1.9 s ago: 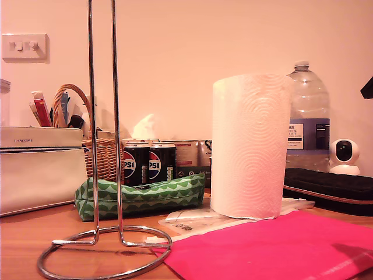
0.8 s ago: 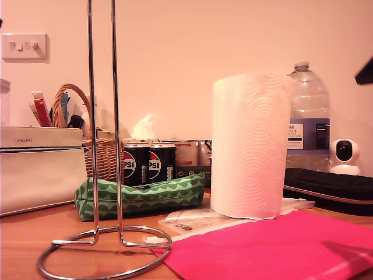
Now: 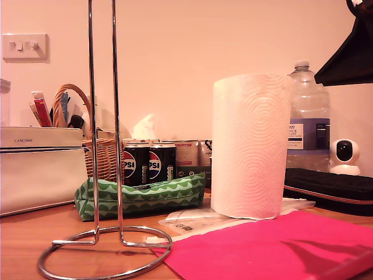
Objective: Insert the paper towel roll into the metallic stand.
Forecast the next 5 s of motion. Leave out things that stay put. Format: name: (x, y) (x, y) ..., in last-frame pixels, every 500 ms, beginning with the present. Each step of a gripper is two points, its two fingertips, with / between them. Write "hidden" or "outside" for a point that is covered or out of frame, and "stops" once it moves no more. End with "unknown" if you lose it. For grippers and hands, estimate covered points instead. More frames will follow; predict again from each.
metal paper towel stand: (105, 134) (105, 134) (105, 134) (105, 134) (105, 134) (105, 134) (107, 134) (113, 136) (121, 137) stops
left gripper: outside (43, 34)/(51, 13) (59, 66)/(68, 50) (60, 117)/(66, 108) (59, 143)/(61, 139) (76, 180)/(77, 177) (97, 199)/(97, 195) (116, 213)/(114, 209) (126, 216)/(124, 211) (134, 211)/(131, 206) (149, 235)/(144, 228)
right gripper: (315, 79)/(324, 85) (313, 72)/(322, 78) (312, 71)/(321, 76) (312, 71)/(321, 76) (312, 69)/(320, 75) (309, 63)/(317, 69) (308, 59)/(316, 65) (308, 59)/(316, 65) (308, 60)/(316, 65) stops

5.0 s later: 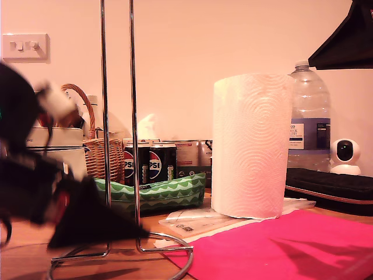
metal paper towel stand: (121, 137) (121, 137) (121, 137) (115, 129) (102, 122) (100, 131) (106, 135) (110, 137) (110, 137) (109, 137) (106, 126)
pink zip pouch: (277, 251) (277, 251) (277, 251) (277, 251) (277, 251) (279, 251) (284, 250) stops
left gripper: (149, 235)/(144, 228) (154, 229)/(150, 224) (158, 225)/(154, 221) (155, 212)/(152, 209) (145, 204)/(142, 200) (141, 220)/(138, 216) (151, 230)/(148, 225) (154, 235)/(151, 229) (144, 231)/(140, 225) (140, 230)/(137, 224) (138, 216)/(136, 212)
right gripper: (309, 62)/(317, 68) (307, 60)/(316, 66) (307, 50)/(317, 56) (304, 37)/(315, 41) (292, 34)/(303, 38) (282, 29)/(293, 32) (282, 30)/(294, 33) (284, 32)/(295, 34) stops

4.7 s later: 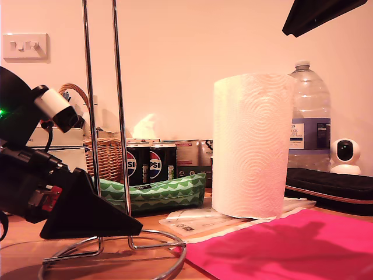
metal paper towel stand: (109, 137) (104, 119) (99, 102) (98, 99) (114, 89) (114, 90) (114, 90) (114, 90) (109, 95) (99, 101) (100, 118)
white paper towel roll: (251, 146) (251, 146) (251, 146) (251, 146) (251, 146) (252, 146) (252, 145) (253, 145) (257, 106) (263, 43) (269, 5)
left gripper: (141, 229)/(138, 225) (137, 207)/(134, 203) (132, 185)/(130, 182) (120, 188)/(120, 185) (132, 173)/(131, 170) (132, 174)/(131, 171) (132, 174)/(131, 171) (132, 174)/(131, 171) (119, 177)/(120, 174) (99, 181)/(101, 178) (77, 193)/(80, 190)
right gripper: (284, 33)/(296, 36) (284, 34)/(296, 37) (284, 36)/(295, 38) (273, 36)/(283, 38) (246, 50)/(257, 53) (231, 61)/(244, 64) (230, 82)/(245, 83) (230, 94)/(243, 93) outside outside outside

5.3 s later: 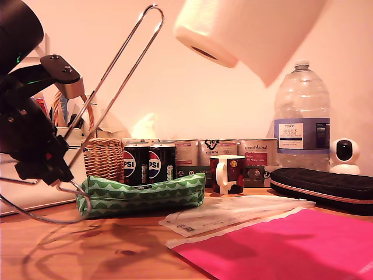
metal paper towel stand: (95, 116) (96, 128) (101, 128) (104, 123) (131, 106) (158, 89) (183, 83) (195, 99) (187, 113) (186, 122) (190, 129)
white paper towel roll: (253, 3) (239, 0) (243, 0) (221, 3) (220, 11) (218, 20) (222, 29) (230, 43) (215, 56) (213, 63) (217, 68)
green patterned pencil case: (140, 197) (140, 197) (142, 197) (143, 196) (147, 196) (150, 196) stops
left gripper: (66, 181)/(72, 178) (62, 191)/(68, 187) (65, 191)/(72, 187) (68, 190)/(74, 185) (107, 174)/(111, 170) (146, 158)/(148, 155) (181, 150)/(183, 147) (198, 165)/(199, 161) (191, 179)/(191, 175) (189, 186)/(189, 182) (189, 197)/(189, 192)

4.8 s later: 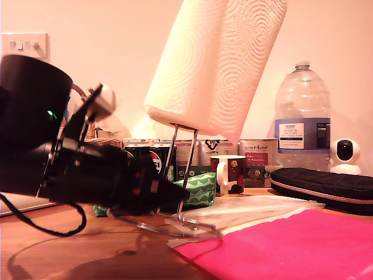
metal paper towel stand: (186, 128) (196, 131) (205, 134) (205, 134) (203, 134) (199, 135) (195, 137) stops
white paper towel roll: (214, 66) (221, 71) (228, 75) (222, 76) (221, 79) (214, 83) (205, 107) (206, 144) (208, 149) (205, 150) (202, 150)
pink zip pouch: (286, 249) (296, 249) (307, 249) stops
left gripper: (188, 196)/(188, 192) (191, 197)/(190, 193) (194, 199)/(192, 195) (182, 169)/(180, 164) (152, 111)/(152, 107) (134, 77)/(136, 73) (124, 66)/(127, 62) (115, 52)/(118, 48) (107, 45)/(109, 41) (91, 35)/(93, 30) (75, 24)/(77, 19)
right gripper: outside outside (199, 10)/(210, 12) (195, 14)/(206, 16) (192, 15)/(203, 16) (182, 16)/(193, 18) (173, 16)/(185, 19) (170, 14)/(186, 19) (170, 15)/(186, 19) outside outside

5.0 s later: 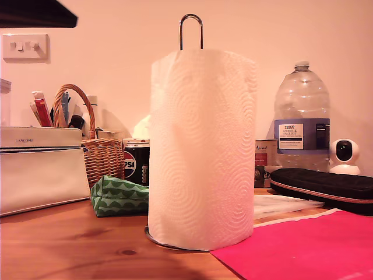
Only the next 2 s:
left gripper: (75, 24)/(77, 19) (53, 37)/(55, 32) (35, 45)/(37, 40) (23, 44)/(25, 38) (11, 43)/(13, 37)

